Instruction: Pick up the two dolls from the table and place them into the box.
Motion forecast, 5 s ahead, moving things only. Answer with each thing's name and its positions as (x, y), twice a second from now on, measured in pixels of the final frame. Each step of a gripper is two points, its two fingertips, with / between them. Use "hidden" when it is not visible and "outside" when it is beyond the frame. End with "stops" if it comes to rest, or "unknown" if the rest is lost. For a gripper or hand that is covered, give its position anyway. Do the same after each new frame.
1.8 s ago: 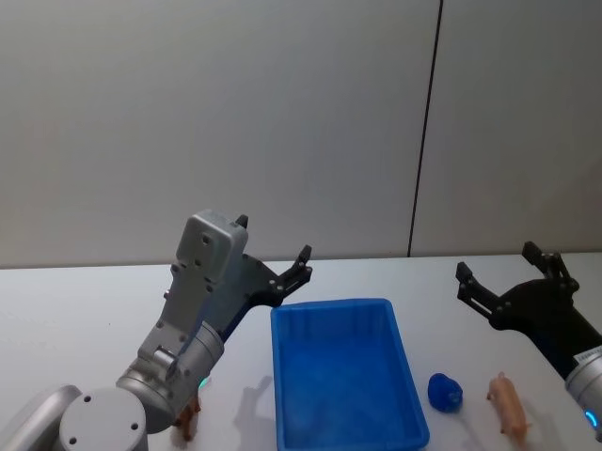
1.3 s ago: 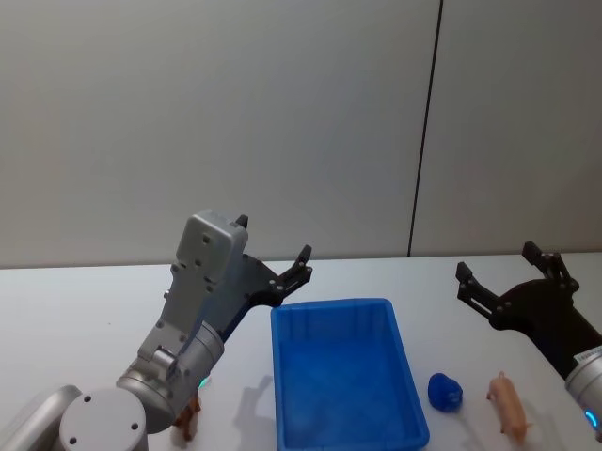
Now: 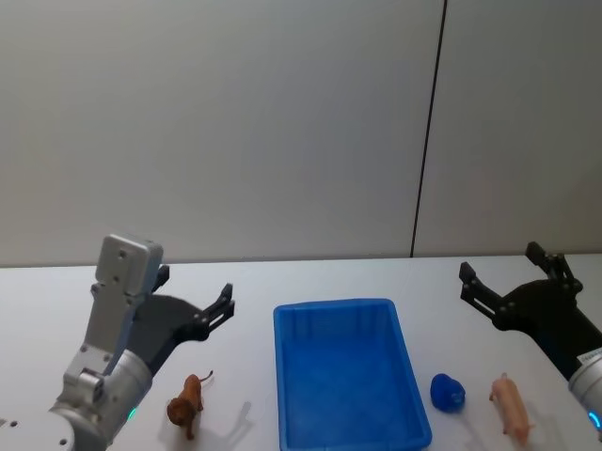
brown toy lion: (185, 404) (185, 404) (185, 404) (185, 404) (185, 404) (185, 403) (182, 396) (190, 366) (224, 335) (273, 316) (328, 357)
robot's left gripper: (161, 269)/(221, 287) (146, 307)/(204, 321) (146, 338)/(201, 350) (149, 362)/(202, 374) (153, 385)/(205, 396) (166, 402)/(199, 409) (166, 402)/(190, 408) (167, 368)/(192, 375) (204, 329)/(228, 340) (261, 314)/(282, 328) (297, 307)/(328, 332)

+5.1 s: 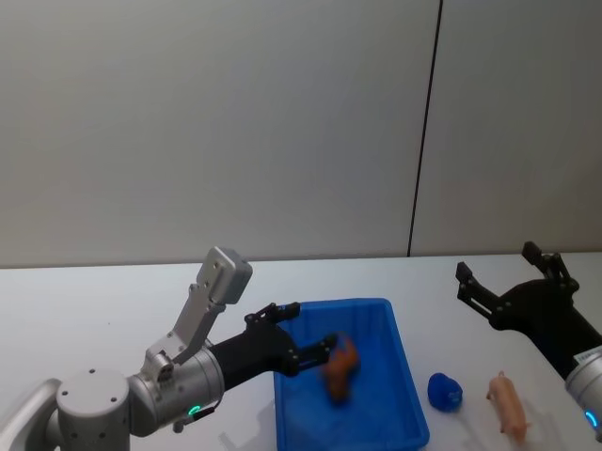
pink toy pig: (508, 407) (508, 407) (508, 407) (508, 407) (508, 407) (508, 407) (508, 407) (508, 407) (508, 407) (509, 403) (517, 364)
robot's left gripper: (297, 306)/(332, 334) (269, 298)/(312, 330) (214, 289)/(261, 317) (194, 286)/(242, 312) (187, 285)/(236, 311) stops
robot's right gripper: (460, 272)/(521, 251) (460, 272)/(521, 251) (460, 272)/(521, 251) (465, 274)/(527, 254) (491, 297)/(551, 283) (504, 341)/(562, 330) (499, 379)/(554, 367) (490, 399)/(543, 386) (486, 411)/(530, 400) (495, 406)/(515, 401) (506, 372)/(526, 368)

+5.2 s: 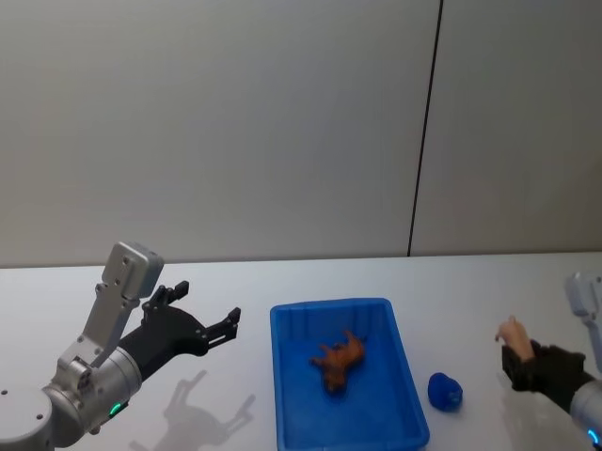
pink toy pig: (520, 349) (482, 313) (410, 343) (338, 415) (325, 424) stops
robot's right gripper: (505, 353)/(525, 348) (470, 319)/(490, 312) (407, 310)/(426, 298) (328, 328)/(364, 294) (320, 328)/(363, 288) (366, 318)/(413, 284) (401, 328)/(449, 296) (435, 351)/(483, 323) (450, 378)/(495, 350) (445, 404)/(485, 373) (441, 408)/(480, 377)

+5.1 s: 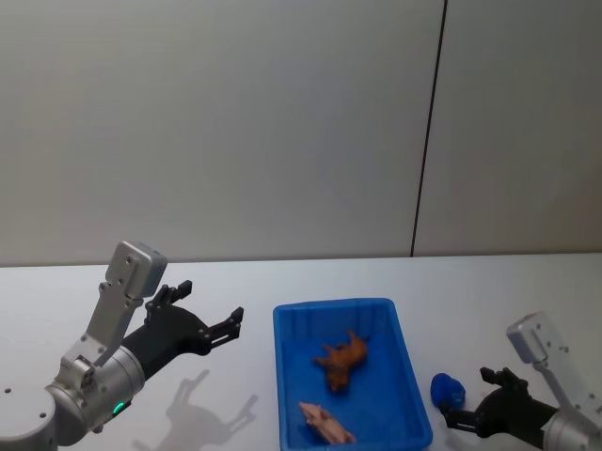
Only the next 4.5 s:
small round blue toy: (445, 393) (445, 393) (445, 393) (444, 391) (450, 378) (457, 361) (424, 324) (360, 353) (378, 436) (378, 436)
robot's right gripper: (439, 407)/(478, 376) (430, 406)/(467, 374) (427, 409)/(463, 378) (430, 399)/(451, 380) (446, 388)/(456, 380) (451, 359)/(459, 353) (418, 323)/(426, 316) (353, 321)/(367, 305) (339, 322)/(371, 287) (362, 313)/(405, 277)

